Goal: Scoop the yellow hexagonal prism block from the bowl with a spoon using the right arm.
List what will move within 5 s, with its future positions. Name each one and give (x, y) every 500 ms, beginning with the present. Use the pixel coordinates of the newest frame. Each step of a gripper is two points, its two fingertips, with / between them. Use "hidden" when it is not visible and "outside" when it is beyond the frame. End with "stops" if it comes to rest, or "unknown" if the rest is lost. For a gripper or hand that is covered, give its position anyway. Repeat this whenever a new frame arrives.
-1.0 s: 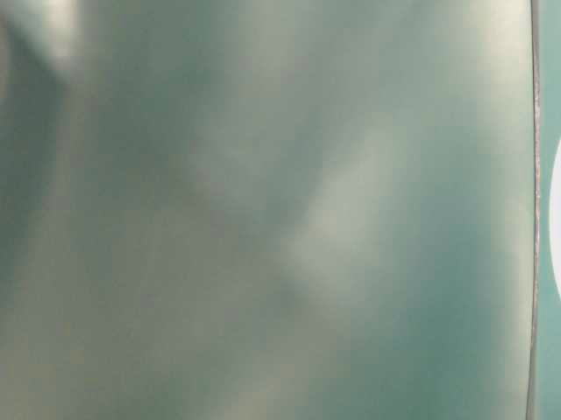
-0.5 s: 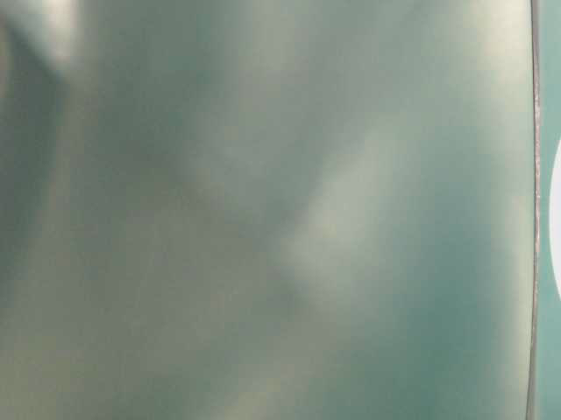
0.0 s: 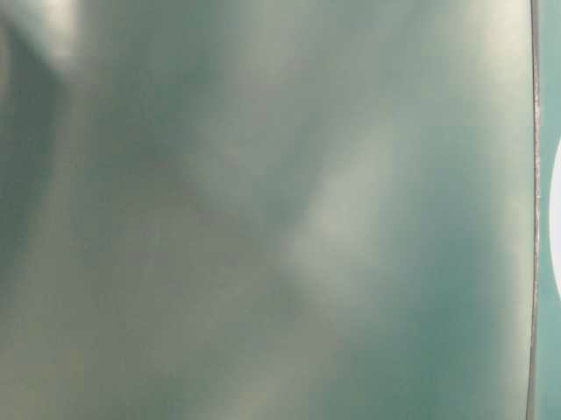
red plastic spoon: hidden hidden hidden hidden hidden hidden hidden hidden (514, 66) (543, 96) (559, 120)
black robot gripper: outside outside outside outside outside outside outside outside (492, 42)/(499, 35) (532, 90)/(535, 83) (559, 125)/(559, 118)

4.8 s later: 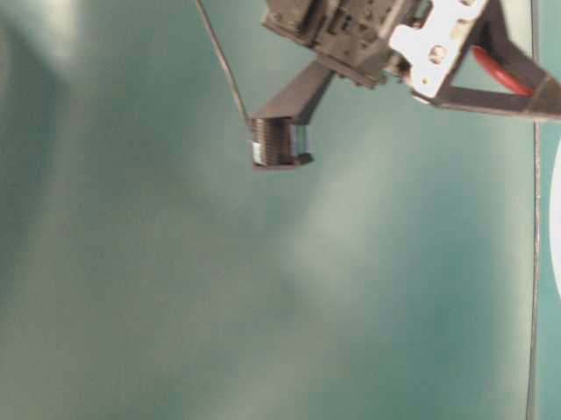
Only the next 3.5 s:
red plastic spoon: (559, 111) (559, 134) (559, 161) (555, 196) (529, 226) (474, 237) (355, 192) (316, 171)
yellow hexagonal prism block: hidden hidden hidden hidden (559, 322) (498, 315) (360, 243) (316, 215)
black robot gripper: (559, 114)/(559, 107) (559, 144)/(559, 137) (559, 174)/(559, 167) (554, 200)/(555, 193) (518, 215)/(522, 208) (459, 214)/(469, 206) (342, 160)/(357, 154) (303, 138)/(319, 133)

